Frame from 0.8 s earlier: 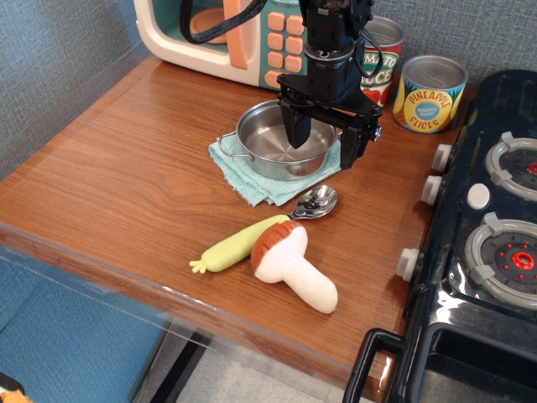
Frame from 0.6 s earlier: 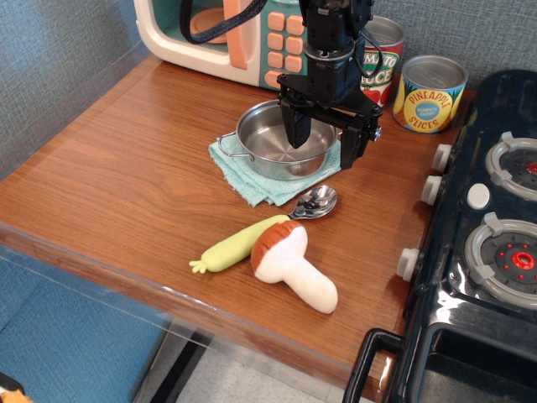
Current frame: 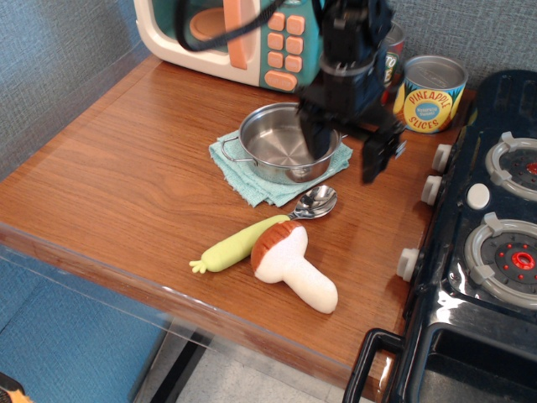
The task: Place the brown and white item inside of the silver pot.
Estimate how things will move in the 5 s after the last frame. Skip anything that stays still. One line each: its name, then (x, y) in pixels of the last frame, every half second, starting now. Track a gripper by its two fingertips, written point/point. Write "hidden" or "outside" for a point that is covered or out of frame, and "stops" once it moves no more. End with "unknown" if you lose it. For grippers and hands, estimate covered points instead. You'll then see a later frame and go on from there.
brown and white plush mushroom: (292, 266) (292, 266) (292, 266) (292, 266) (292, 266) (294, 262) (306, 234) (310, 151) (293, 131) (285, 129) (284, 135)
black robot gripper: (317, 159)/(368, 182) (330, 179)/(382, 216) (303, 215)/(353, 255) (277, 215)/(329, 253) (263, 221)/(314, 257) (269, 228)/(314, 261) (289, 206)/(315, 223) (284, 125)/(315, 141) (266, 110)/(298, 121) (251, 103)/(294, 114) (243, 102)/(297, 115)

